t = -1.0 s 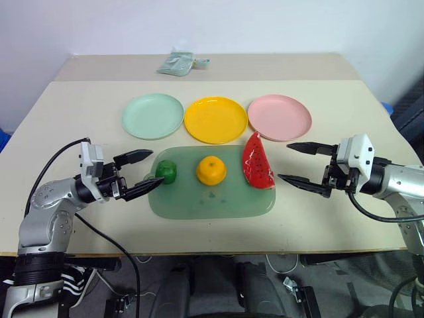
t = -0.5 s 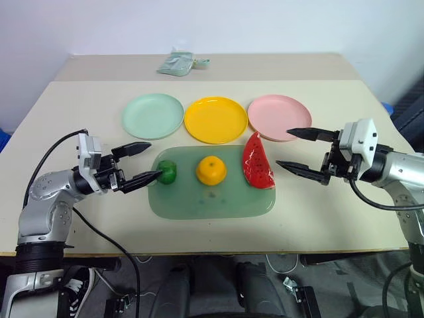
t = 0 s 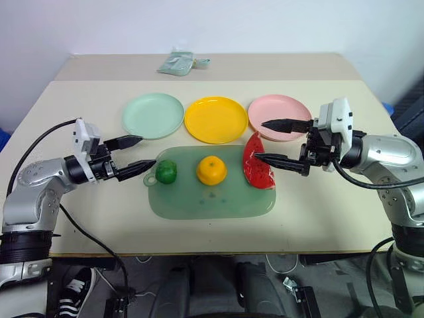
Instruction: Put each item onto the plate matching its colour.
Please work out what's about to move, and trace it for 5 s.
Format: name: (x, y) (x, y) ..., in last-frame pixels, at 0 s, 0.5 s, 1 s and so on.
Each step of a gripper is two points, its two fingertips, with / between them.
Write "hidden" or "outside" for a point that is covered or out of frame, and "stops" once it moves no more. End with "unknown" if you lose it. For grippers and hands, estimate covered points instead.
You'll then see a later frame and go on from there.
green lime: (166, 172) (166, 172) (165, 162) (155, 123) (159, 113) (170, 114) stops
yellow-orange citrus fruit: (211, 170) (211, 170) (211, 170) (211, 170) (211, 170) (211, 170) (211, 170) (213, 113) (222, 114) (232, 114) (236, 115)
left gripper: (143, 138)/(156, 161) (157, 154)/(168, 177) (165, 152)/(177, 168) (149, 119)/(169, 123) (161, 111)/(179, 119) (191, 115)/(201, 134) (217, 152)/(223, 178) (207, 103)/(227, 118) (203, 105)/(219, 123) (199, 107)/(211, 127) (189, 127)/(193, 153)
right gripper: (261, 124)/(253, 155) (253, 123)/(243, 154) (255, 123)/(244, 154) (253, 98)/(237, 124) (253, 95)/(237, 120) (253, 98)/(238, 125) (256, 136)/(248, 166) (257, 123)/(247, 152) (260, 127)/(247, 150) (264, 132)/(247, 149) (264, 140)/(248, 156)

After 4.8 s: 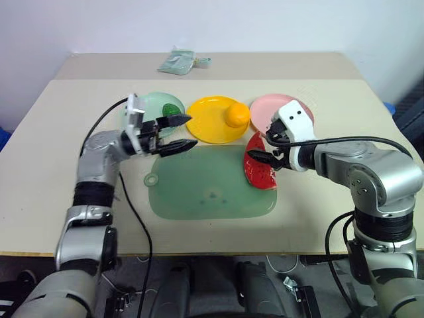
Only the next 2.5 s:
red watermelon slice: (257, 163) (257, 163) (255, 162) (276, 128) (288, 108) (289, 107)
left gripper: (192, 117)/(198, 141) (184, 141)/(186, 170) (182, 142)/(186, 171) (184, 124)/(195, 150) (181, 119)/(197, 143) (173, 134)/(186, 159)
right gripper: (266, 136)/(247, 152) (261, 145)/(248, 163) (257, 147)/(251, 161) (275, 117)/(272, 133) (297, 82)/(281, 92) (280, 109)/(264, 134)

